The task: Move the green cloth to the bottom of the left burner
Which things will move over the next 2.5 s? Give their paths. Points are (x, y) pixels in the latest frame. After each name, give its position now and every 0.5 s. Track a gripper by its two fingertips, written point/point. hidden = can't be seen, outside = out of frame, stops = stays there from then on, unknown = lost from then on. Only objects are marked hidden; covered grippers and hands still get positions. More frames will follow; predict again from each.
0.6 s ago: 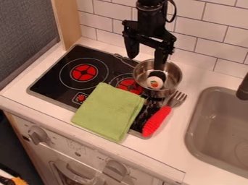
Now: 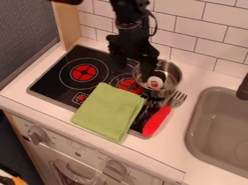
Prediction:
green cloth: (109, 111) (109, 111) (108, 111) (76, 96) (50, 92) (52, 93)
black robot gripper: (118, 70)/(145, 81) (108, 92)/(130, 103) (105, 100)/(125, 112) (73, 85)/(90, 96) (48, 81)/(63, 91) (52, 76)/(69, 86)

